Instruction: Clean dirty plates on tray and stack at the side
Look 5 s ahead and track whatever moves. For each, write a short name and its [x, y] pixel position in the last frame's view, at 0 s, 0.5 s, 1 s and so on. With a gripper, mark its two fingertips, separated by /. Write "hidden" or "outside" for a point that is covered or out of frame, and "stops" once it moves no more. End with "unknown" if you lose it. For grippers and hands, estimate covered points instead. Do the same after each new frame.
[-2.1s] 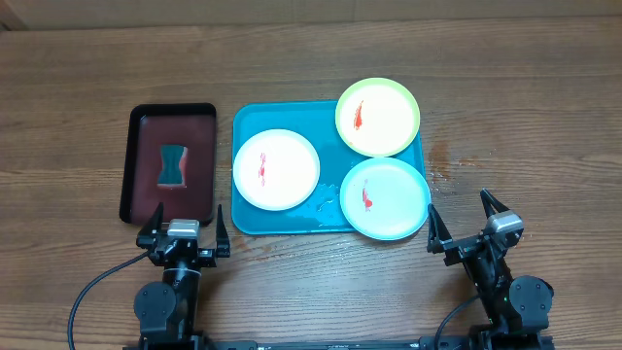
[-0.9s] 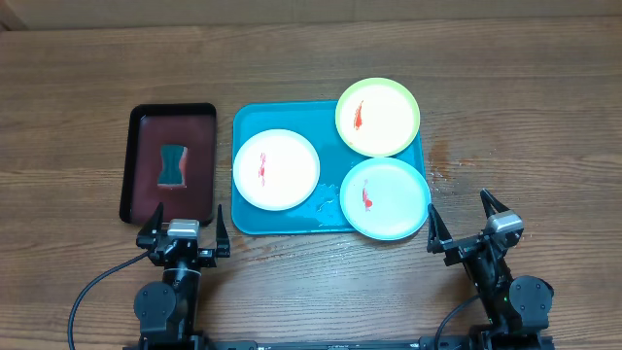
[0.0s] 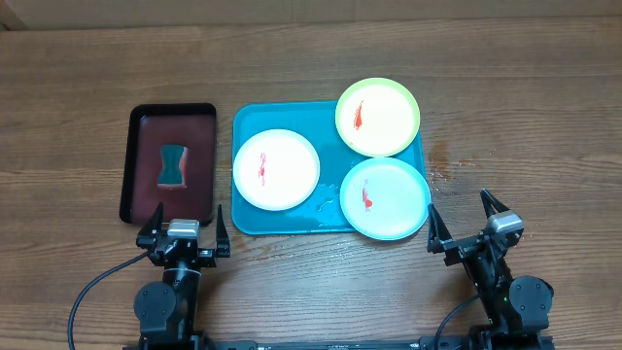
robot's left gripper: [163, 205]/[217, 206] [172, 202]/[225, 207] [179, 206]/[232, 215] [171, 194]/[227, 204] [183, 186]/[235, 192] [200, 160]/[246, 161] [147, 162]/[201, 148] [150, 159]/[201, 145] [147, 150]/[198, 137] [148, 148]/[189, 144] [163, 157]/[182, 157]
robot's right gripper: [430, 207]/[480, 192] [425, 209]/[473, 193] [416, 218]/[460, 198] [419, 207]/[466, 185] [420, 187]/[467, 174] [400, 156]/[435, 153] [338, 149]/[366, 151] [313, 168]/[335, 168] [318, 163]/[327, 164] [321, 165]/[321, 165] [321, 164]/[321, 164]

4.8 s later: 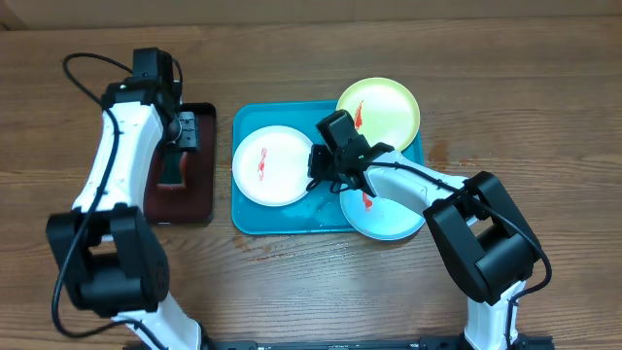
green and pink sponge: [173, 166] [173, 166] [173, 166] [173, 166] [173, 166] [173, 169] [173, 169] [170, 131] [207, 147] [245, 163] [279, 174]
robot's left gripper: [159, 147]/[187, 145] [161, 161]/[176, 161] [166, 159]/[174, 159] [163, 160]/[175, 160] [167, 168]/[180, 168] [175, 170]/[176, 170] [176, 170]/[176, 170] [173, 126]/[173, 126] [249, 128]/[249, 128] [265, 163]/[266, 163] [294, 173]/[294, 173]

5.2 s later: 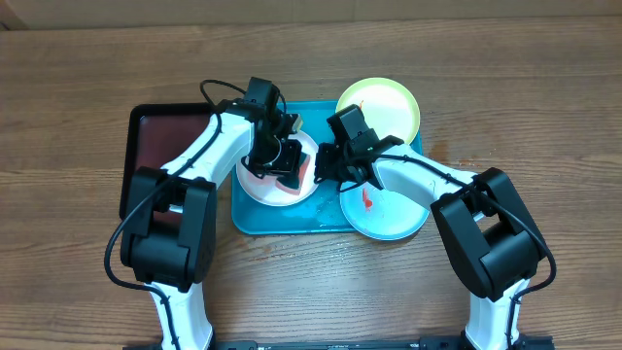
white plate: [278, 166] [278, 167] [278, 168] [278, 167] [278, 166] [278, 165] [279, 167] [278, 169] [278, 165] [282, 165] [291, 168]
green and pink sponge: [291, 175] [258, 171] [284, 179] [287, 177] [291, 175] [281, 171] [268, 174] [273, 179] [269, 158] [238, 131] [222, 134]
robot's left gripper: [293, 169]/[293, 169] [253, 167]/[253, 167] [288, 176]/[288, 176] [264, 156]/[264, 156] [279, 189]/[280, 189] [290, 159]/[290, 159] [253, 172]/[253, 172] [290, 165]/[291, 165] [268, 150]/[268, 150] [223, 116]/[223, 116] [221, 126]/[222, 126]
robot's right gripper: [325, 168]/[325, 168] [325, 167]/[325, 167] [325, 168]/[325, 168] [325, 167]/[325, 167] [325, 167]/[325, 167] [325, 167]/[326, 167] [325, 167]/[325, 167] [325, 167]/[326, 167] [325, 167]/[326, 167] [332, 169]/[332, 169] [341, 166]/[341, 166]

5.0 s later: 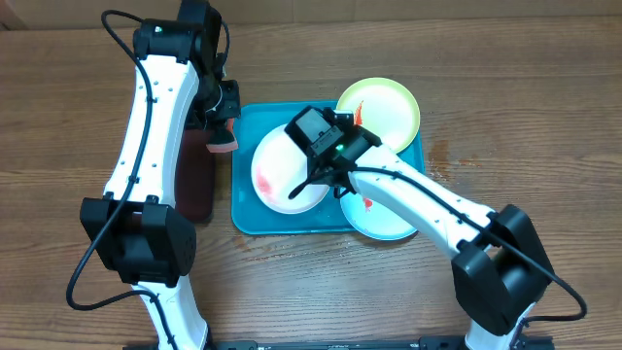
white plate: [291, 168] [304, 149] [297, 131] [305, 128] [315, 144] [353, 141] [428, 120] [477, 142] [471, 155] stops
green and pink sponge: [222, 134] [223, 132] [225, 129] [226, 127] [226, 126] [226, 126] [226, 126] [226, 126] [226, 126] [227, 126] [239, 126]
robot's left gripper: [221, 126]/[222, 126] [222, 125]/[222, 125] [223, 120]/[223, 120] [224, 118]/[224, 118] [224, 116]/[225, 116] [224, 118]/[225, 118] [224, 118]/[225, 118] [224, 117]/[225, 116] [225, 116]/[225, 116] [225, 116]/[226, 116] [237, 117]/[237, 117]
robot's right gripper: [341, 166]/[341, 166] [349, 151]/[349, 151] [334, 142]/[334, 142] [338, 134]/[338, 134] [361, 152]/[362, 152] [384, 147]/[385, 147] [495, 133]/[495, 133] [516, 167]/[516, 167] [497, 188]/[505, 195] [460, 174]/[473, 181] [426, 205]/[438, 208]

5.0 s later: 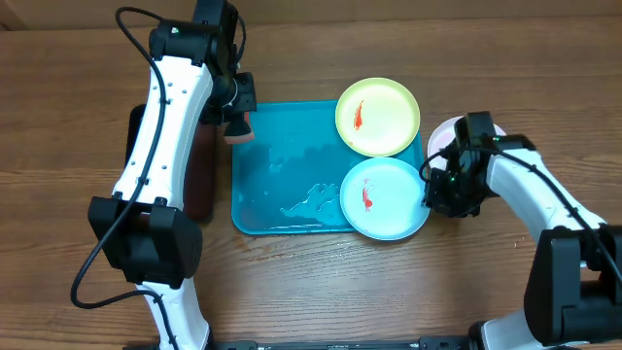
light blue plate: [385, 198] [384, 204] [353, 189] [307, 169] [295, 175] [296, 175] [296, 173] [296, 171] [296, 171] [298, 169] [298, 164]
green and pink sponge: [239, 126] [239, 126] [239, 126] [239, 126] [241, 123] [251, 125] [272, 149] [279, 166] [275, 170] [292, 169] [294, 161]
robot's left gripper: [237, 117]/[237, 117] [237, 117]/[237, 117] [237, 117]/[237, 117] [237, 116]/[237, 116] [238, 114]/[238, 114] [255, 113]/[255, 113] [278, 140]/[279, 140] [268, 160]/[268, 160] [273, 164]/[273, 164] [298, 165]/[299, 165] [291, 156]/[291, 156]
robot's right gripper: [426, 205]/[438, 208] [428, 214]/[428, 214] [412, 206]/[412, 206] [342, 191]/[342, 191] [339, 185]/[348, 189] [342, 179]/[344, 180] stops

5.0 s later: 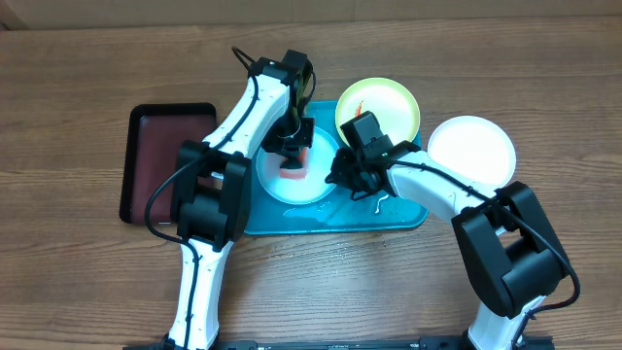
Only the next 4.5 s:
light blue plate: [298, 164] [297, 166] [296, 168] [295, 169] [296, 169] [296, 169] [290, 178] [299, 175] [328, 156] [340, 124]
green and pink sponge: [294, 161] [285, 157] [277, 154] [280, 168] [279, 157] [286, 178] [272, 145] [258, 125] [241, 125] [241, 126]
robot's left gripper: [291, 156]/[291, 156] [285, 163]/[285, 163] [274, 148]/[274, 148] [285, 164]/[285, 164] [278, 153]/[278, 153] [288, 175]/[288, 175] [277, 127]/[277, 127] [247, 124]/[247, 124] [242, 124]/[242, 123] [242, 124]/[242, 124]
robot's right gripper: [343, 177]/[343, 177] [342, 178]/[342, 178] [342, 178]/[342, 178] [341, 178]/[341, 178] [341, 178]/[341, 178] [341, 178]/[341, 178] [337, 182]/[337, 182] [344, 173]/[344, 173] [376, 156]/[376, 156] [388, 136]/[388, 136]

